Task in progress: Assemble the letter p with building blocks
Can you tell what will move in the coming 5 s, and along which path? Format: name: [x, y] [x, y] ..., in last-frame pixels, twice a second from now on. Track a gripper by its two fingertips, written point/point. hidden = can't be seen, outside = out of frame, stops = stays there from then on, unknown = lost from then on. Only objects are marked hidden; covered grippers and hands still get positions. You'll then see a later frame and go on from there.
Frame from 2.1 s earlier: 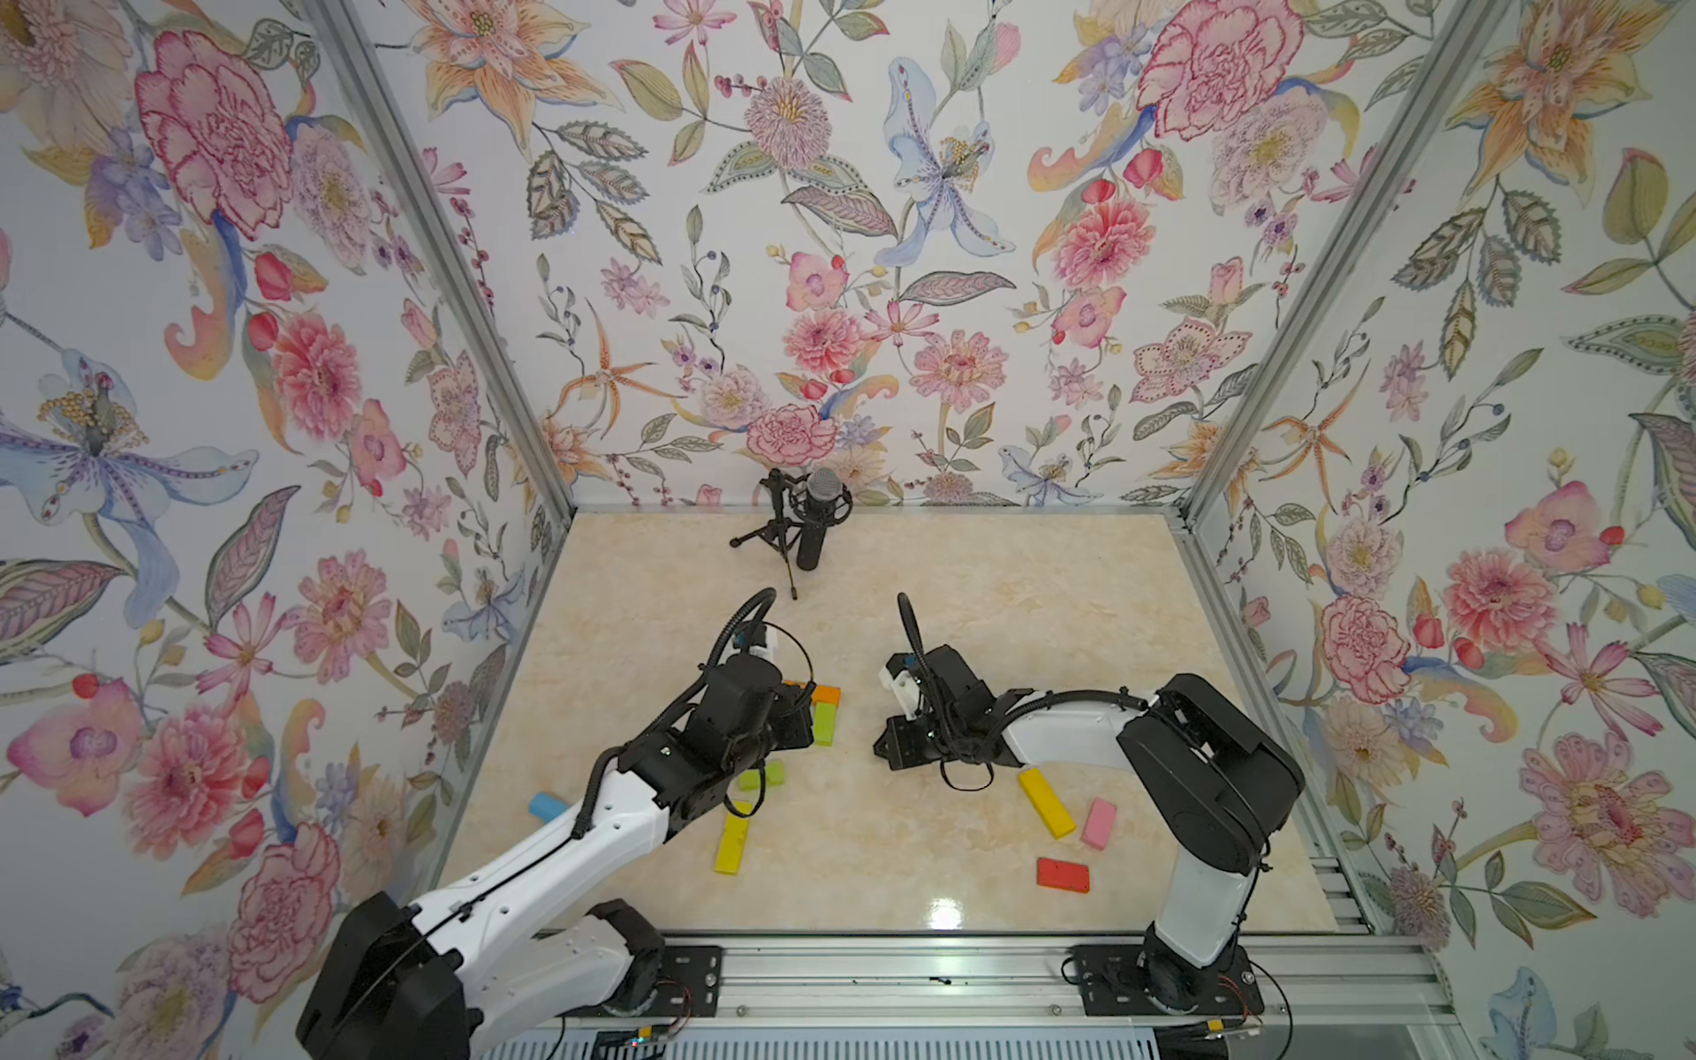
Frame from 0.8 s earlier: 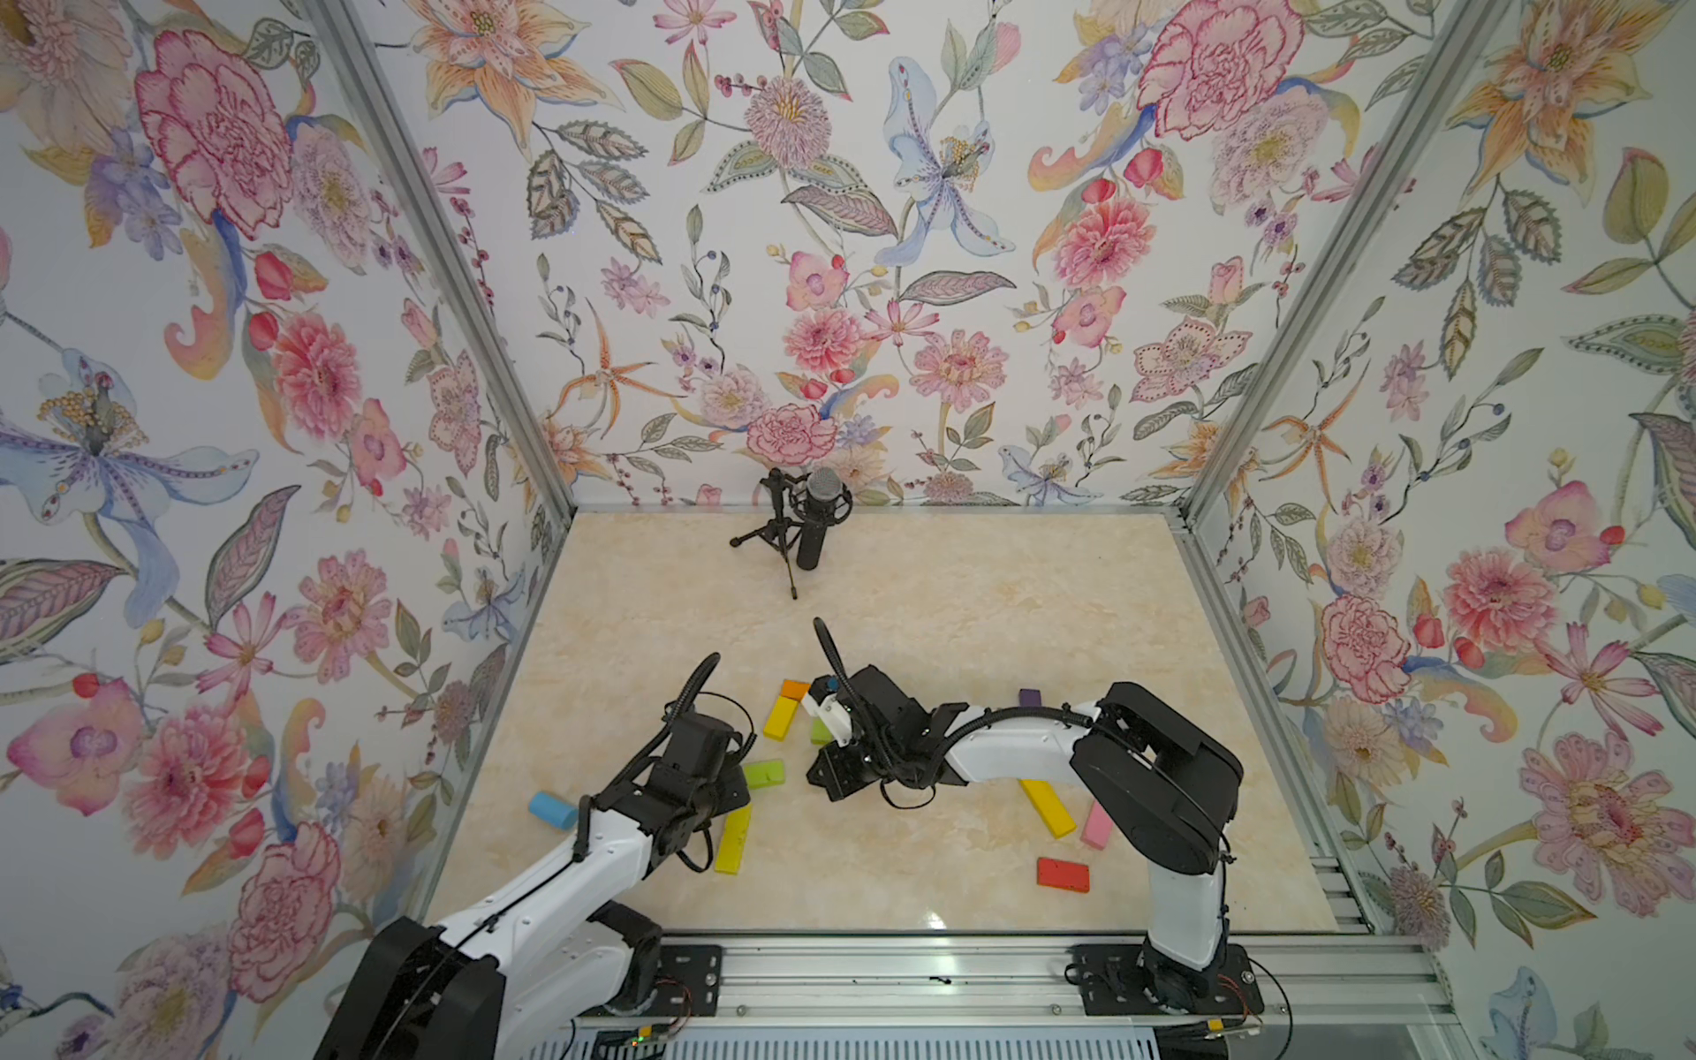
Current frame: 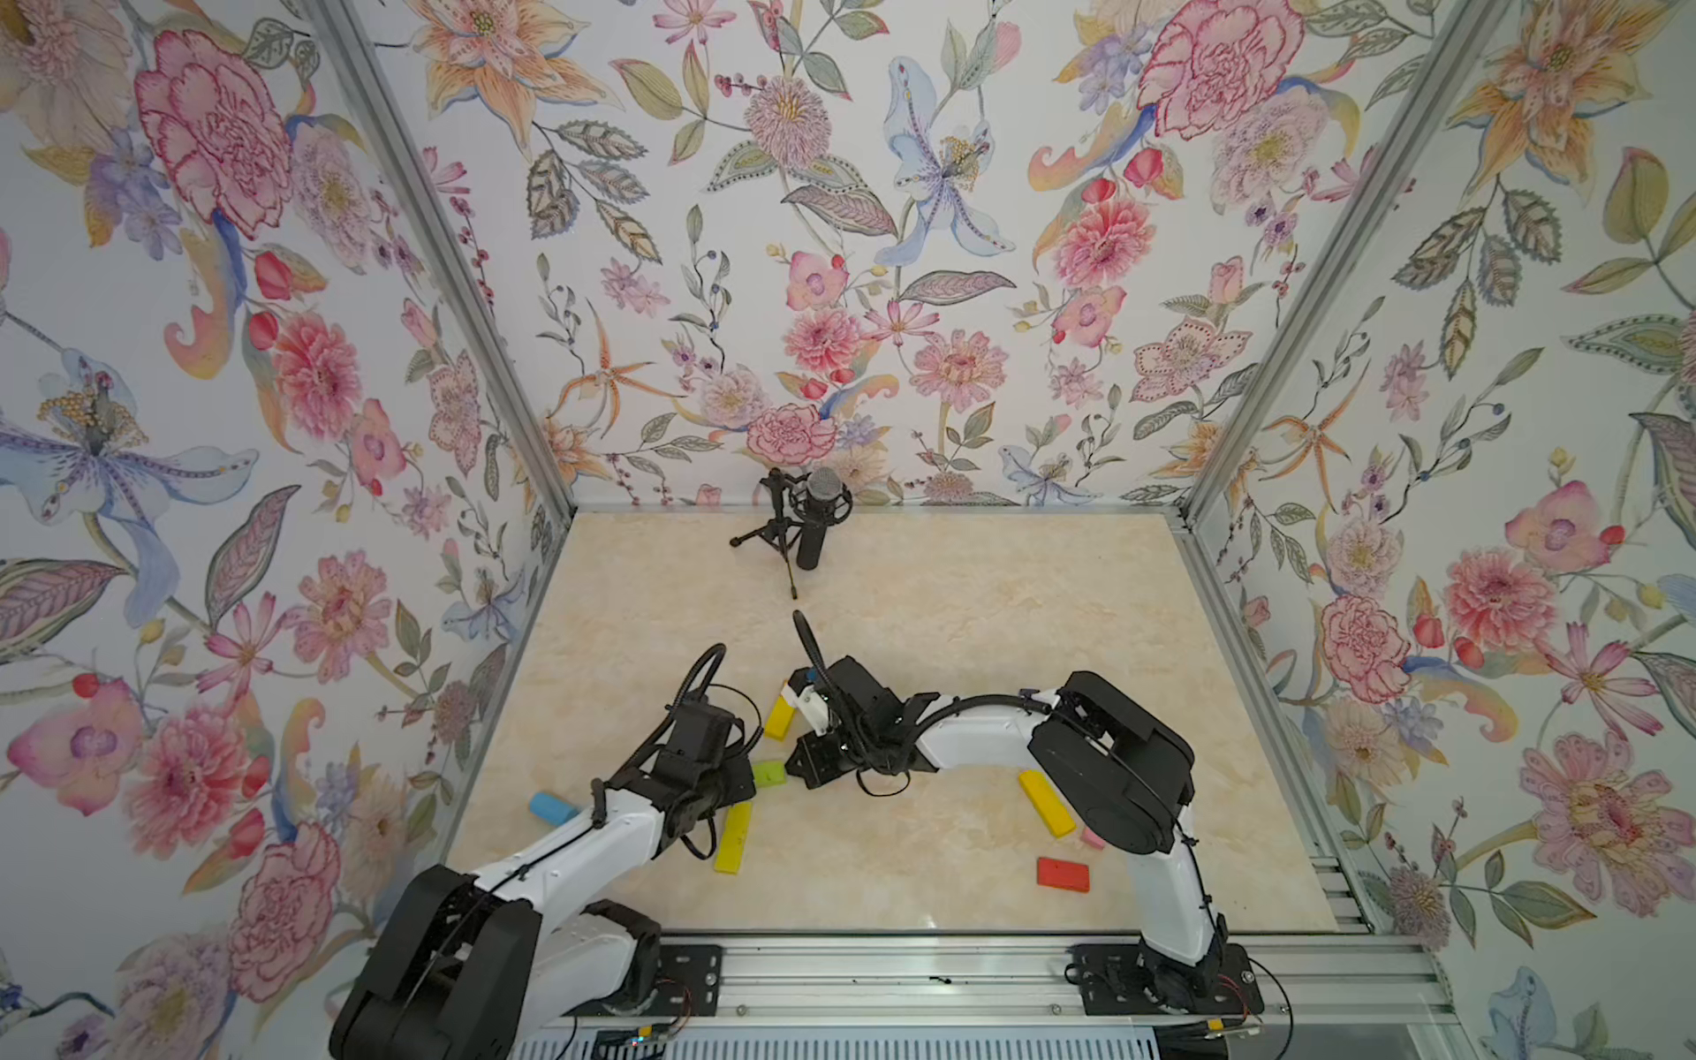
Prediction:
short lime green block: [766, 774] [774, 776] [791, 773] [803, 771] [803, 771] [803, 771] hidden hidden hidden [807, 759] [808, 757]
robot's left gripper: [736, 773]/[737, 772] [747, 763]/[748, 763] [780, 748]/[780, 748] [783, 751]/[784, 751] [770, 751]/[771, 751] [788, 779]/[789, 779] [802, 789]/[802, 789] [812, 779]/[813, 779] [778, 782]/[779, 782] stops
robot's right gripper: [787, 769]/[789, 768] [795, 780]/[796, 780] [810, 793]/[812, 792] [827, 774]/[828, 774] [837, 774]/[838, 773] [837, 779]/[838, 779] [841, 782]/[842, 782] [851, 778]/[852, 777] [842, 774]/[844, 774] stops

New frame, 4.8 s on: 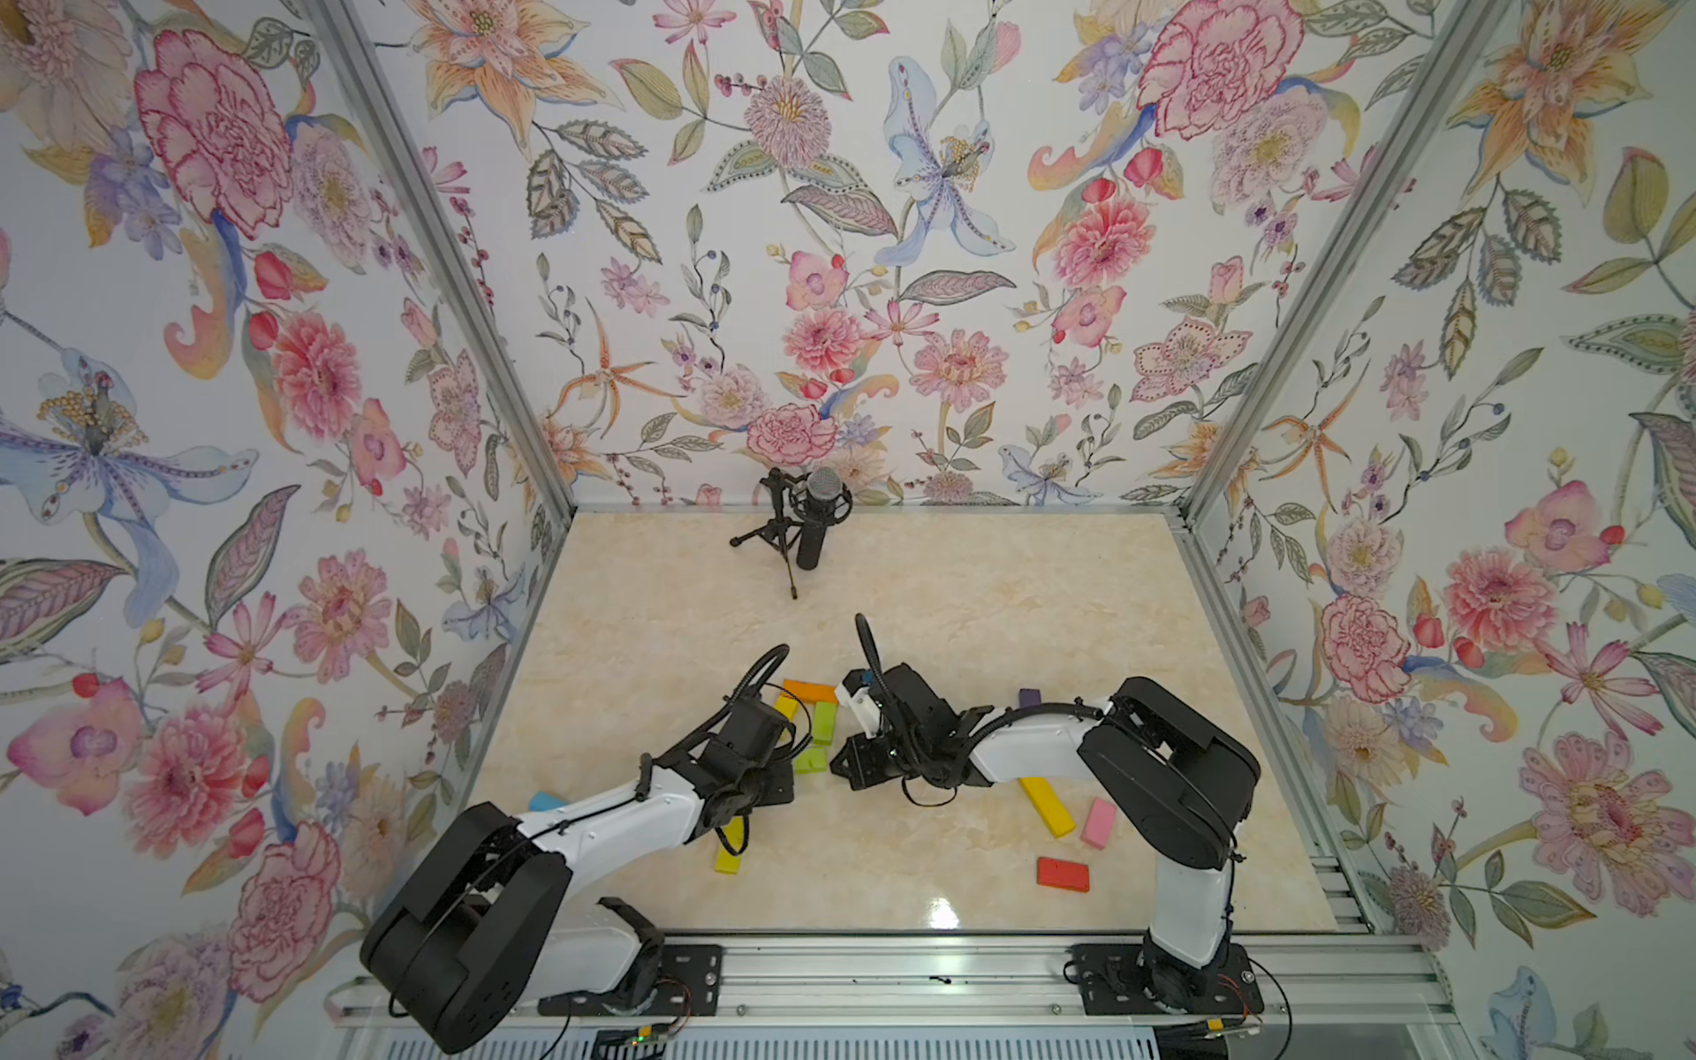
robot's left gripper: [775, 775]/[775, 775] [782, 769]/[783, 769] [784, 761]/[785, 761] [785, 756]/[785, 756] [784, 757]/[785, 757] [779, 757]/[781, 757] [748, 741]/[750, 741] [738, 748]/[740, 748] [735, 750]/[738, 749] [736, 750]/[738, 750] [729, 772]/[729, 772]

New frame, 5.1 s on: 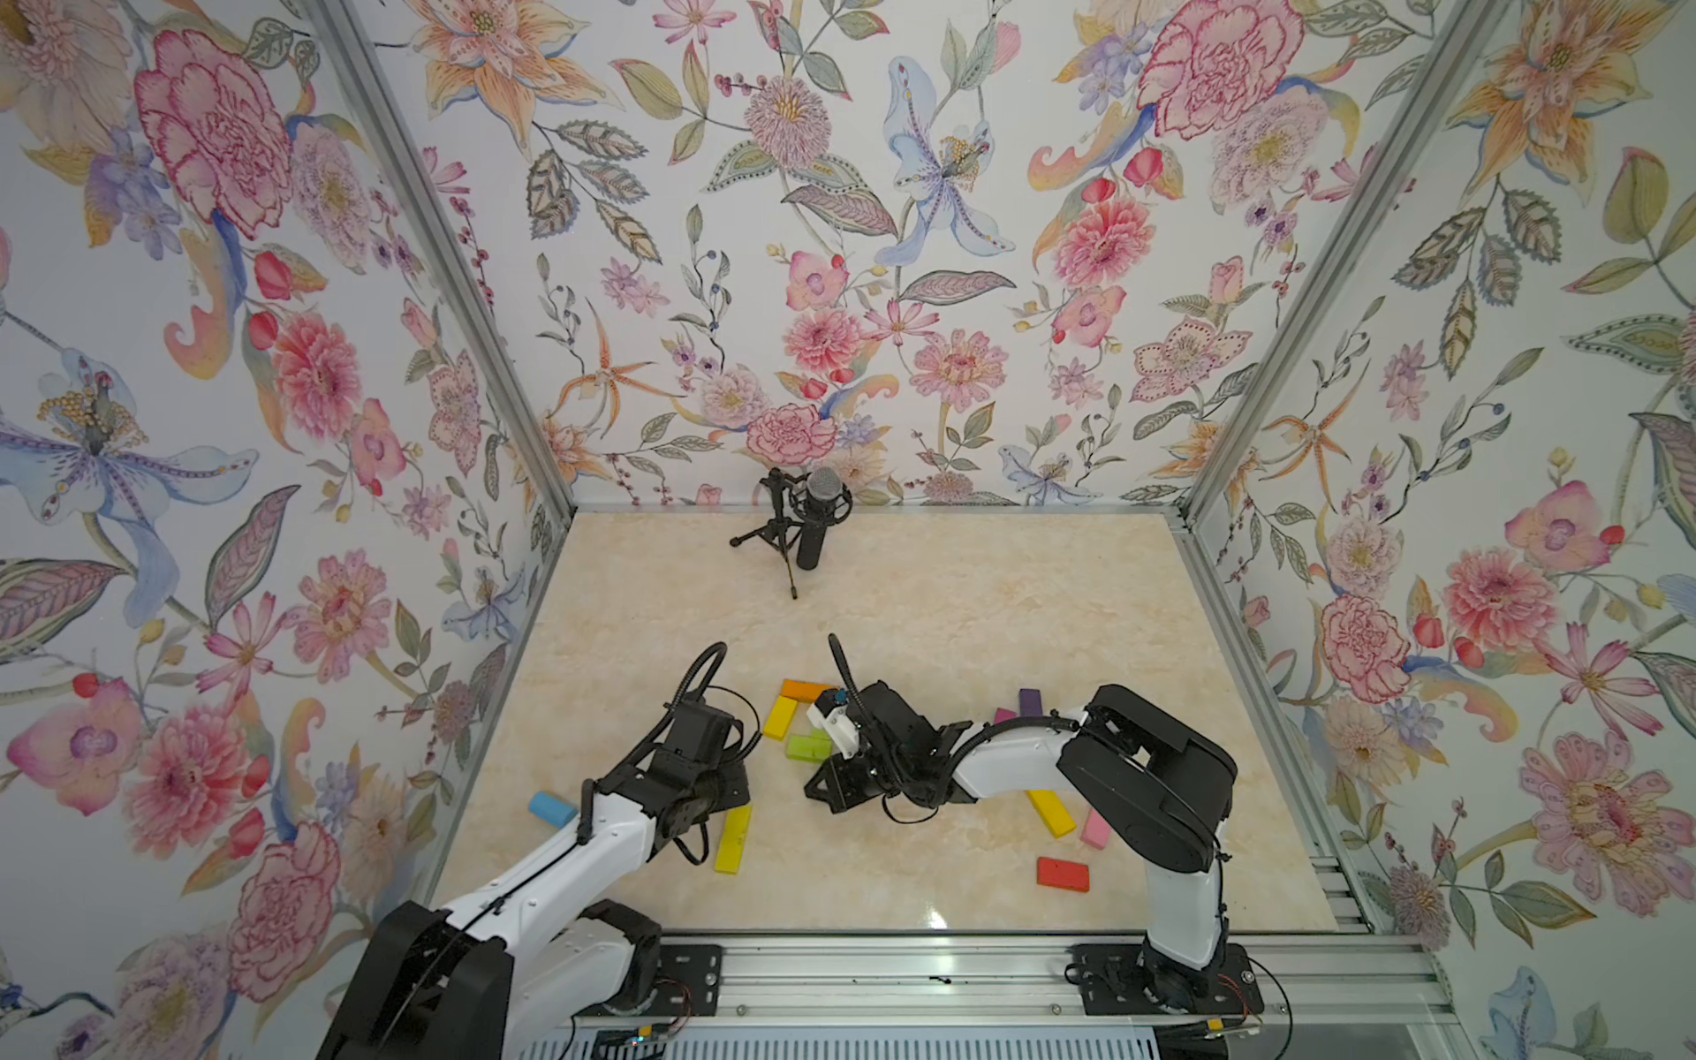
long lemon yellow block: [734, 840] [734, 840] [739, 840] [739, 840] [739, 830] [747, 827] [747, 827] [747, 827] [753, 827] [753, 817] [753, 806]
robot's right gripper: [807, 793]/[808, 792] [800, 815]/[801, 814] [777, 827]/[778, 826] [766, 827]/[767, 826] [766, 818]/[767, 817] [772, 792]/[773, 791] [780, 798]/[782, 798] [781, 820]/[782, 819] [769, 824]/[770, 823] [773, 811]/[774, 810] [774, 791]/[775, 790]

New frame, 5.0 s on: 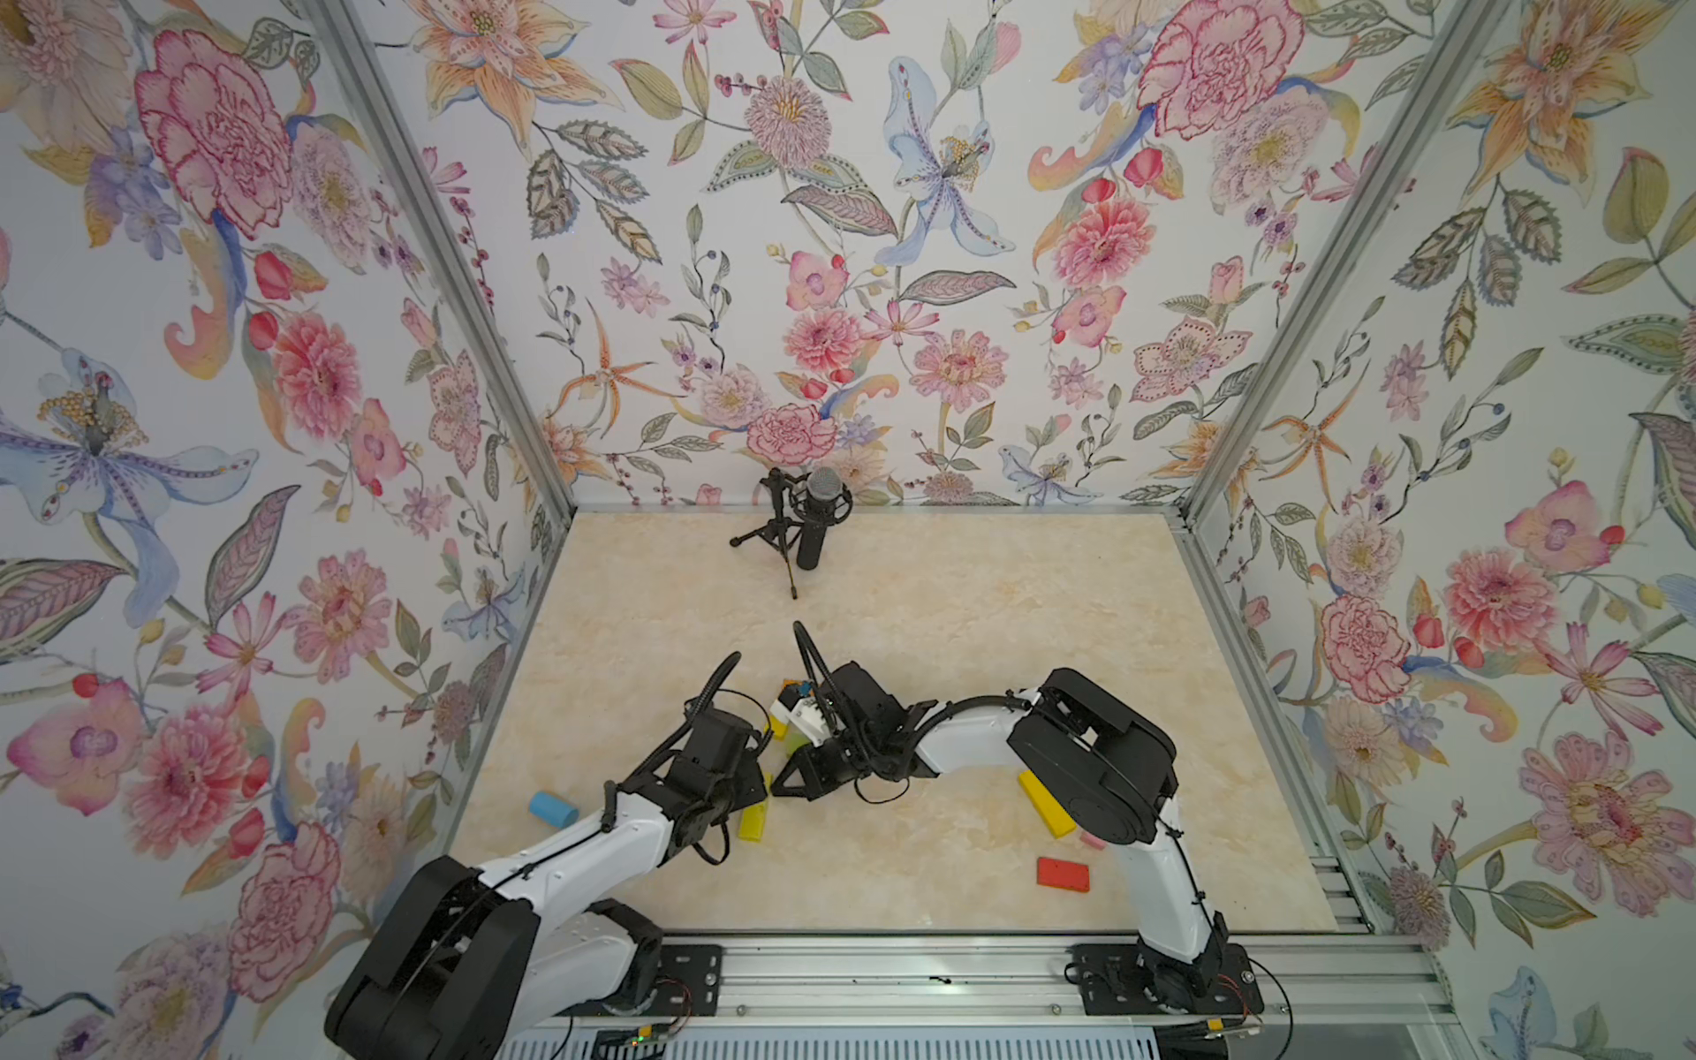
robot's left gripper: [744, 777]/[745, 777] [729, 776]/[730, 775] [734, 818]/[734, 818] [743, 844]/[744, 843] [753, 845]/[753, 845] [748, 836]/[749, 836] [745, 826]/[746, 826] [742, 815]/[742, 815] [718, 821]/[719, 821] [710, 780]/[711, 780] [732, 760]/[732, 759]
robot's right gripper: [773, 790]/[774, 790] [779, 789]/[780, 788] [797, 790]/[798, 790] [811, 784]/[812, 784] [837, 768]/[838, 768] [860, 759]/[861, 758] [864, 761]/[864, 761] [866, 758]/[867, 757] stops

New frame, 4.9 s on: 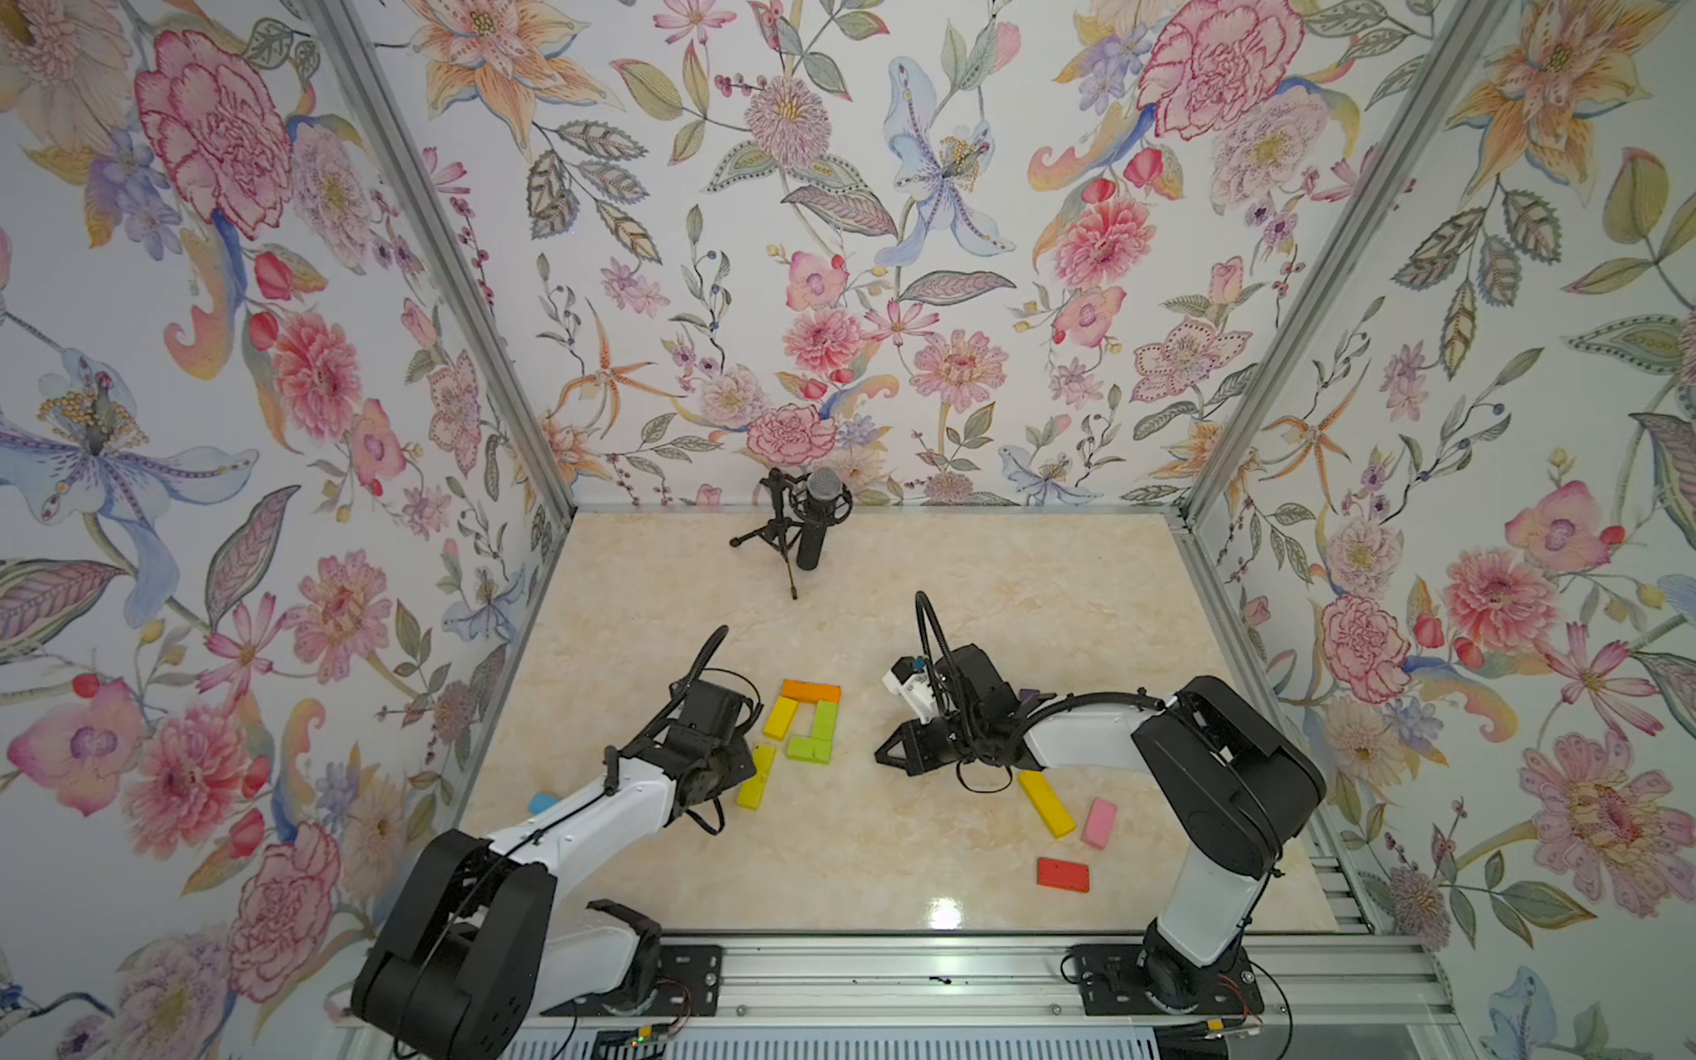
robot's left gripper: [727, 762]/[728, 762] [738, 761]/[738, 761] [745, 761]/[746, 761] [749, 762]/[750, 762] [724, 772]/[725, 772] [739, 801]/[740, 801] [745, 805]/[746, 805] [754, 809]/[754, 808] [761, 808]/[762, 807] [770, 805]/[770, 805] [761, 711]/[762, 711]

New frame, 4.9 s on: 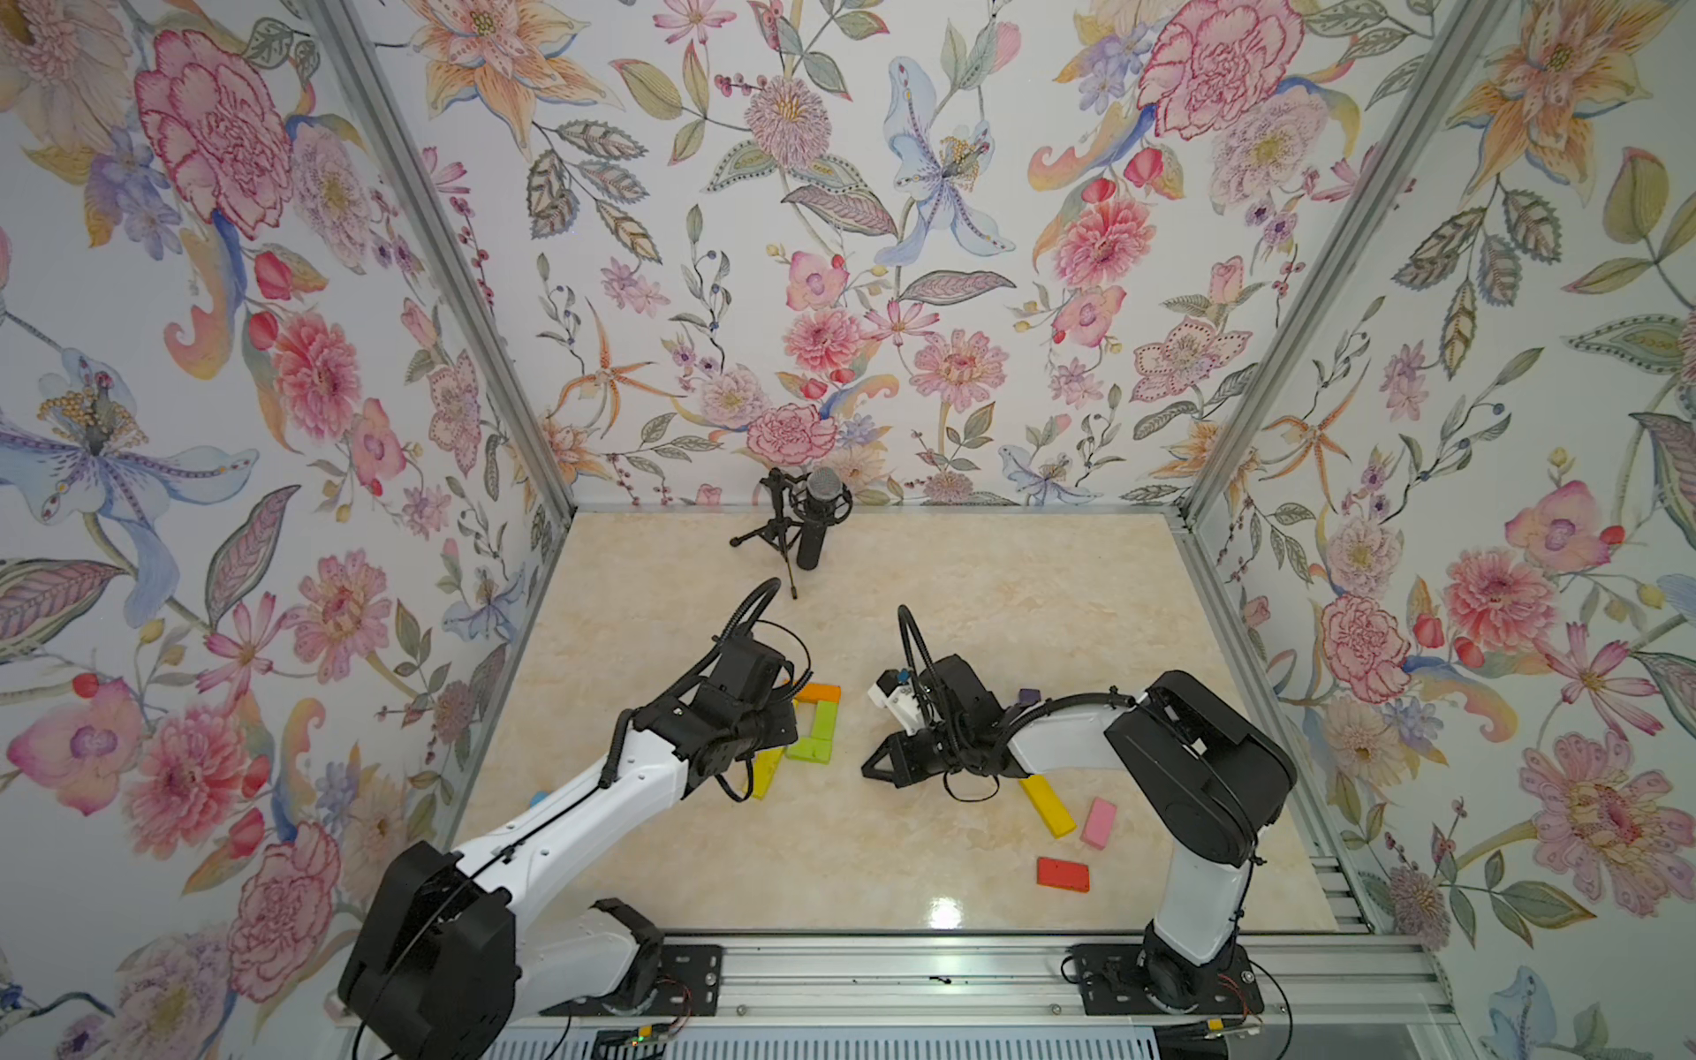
robot's right gripper: [864, 771]/[865, 771] [842, 761]/[844, 761] [836, 762]/[837, 761] [833, 760]/[834, 759] [827, 760]/[828, 760] [832, 760]/[833, 760] [845, 747]/[845, 747] stops

